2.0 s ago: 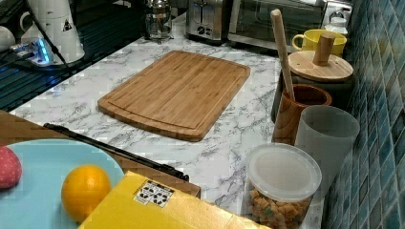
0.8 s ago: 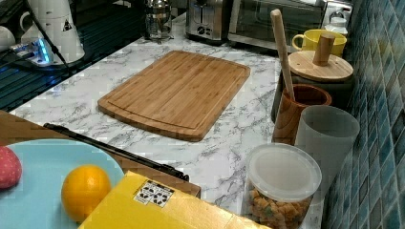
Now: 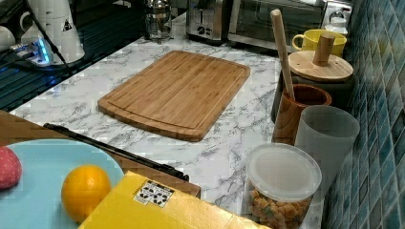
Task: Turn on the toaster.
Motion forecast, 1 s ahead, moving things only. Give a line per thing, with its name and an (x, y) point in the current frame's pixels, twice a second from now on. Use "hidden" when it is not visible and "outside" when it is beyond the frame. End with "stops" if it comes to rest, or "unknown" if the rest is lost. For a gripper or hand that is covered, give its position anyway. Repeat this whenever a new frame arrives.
toaster lever: (200, 4) (200, 12) (200, 19)

